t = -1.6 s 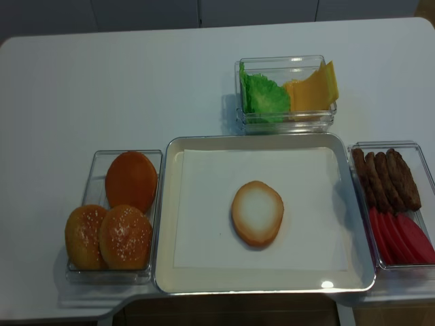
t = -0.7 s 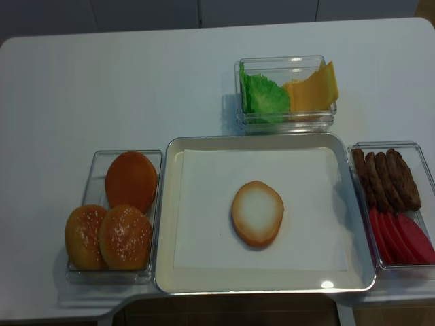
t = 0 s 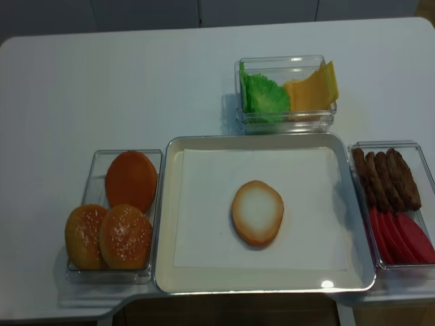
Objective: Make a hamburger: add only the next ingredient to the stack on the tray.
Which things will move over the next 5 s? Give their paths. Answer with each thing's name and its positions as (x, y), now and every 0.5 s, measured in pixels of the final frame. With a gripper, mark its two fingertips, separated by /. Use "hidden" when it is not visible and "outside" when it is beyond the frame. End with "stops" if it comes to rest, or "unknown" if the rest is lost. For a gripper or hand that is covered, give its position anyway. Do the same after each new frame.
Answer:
black robot gripper: outside outside outside (387, 213)/(415, 210) (376, 219)/(403, 214) (368, 224)/(393, 219) (367, 226)/(389, 220) (365, 226)/(387, 221) (367, 225)/(384, 220) (371, 224)/(382, 221) (374, 224)/(381, 221)

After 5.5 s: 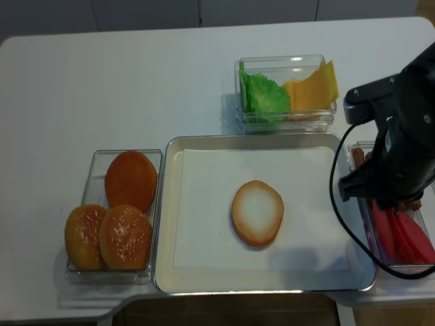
red tomato slice: (383, 229) (390, 220) (377, 175) (313, 180) (298, 185) (283, 189) (276, 194) (273, 198) (263, 207) (259, 212) (258, 212)
black robot gripper: (379, 209)/(389, 207) (388, 202)/(399, 201) (377, 156)/(389, 157) (309, 163)/(319, 165) (292, 172)/(300, 171) (275, 180)/(282, 177) (266, 186)/(274, 181) (261, 190)/(275, 181) (252, 196)/(287, 176) (273, 178)/(312, 160) (316, 150)/(350, 142)

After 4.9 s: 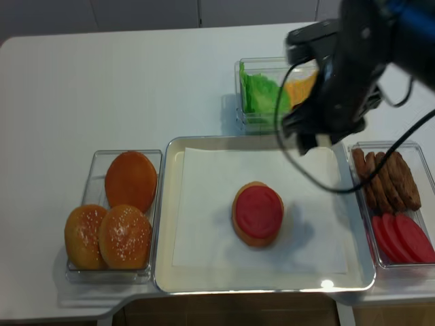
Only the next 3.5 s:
black robot gripper: (303, 153)/(336, 144) (383, 133)/(419, 131) (411, 167)/(434, 166) outside outside outside outside outside

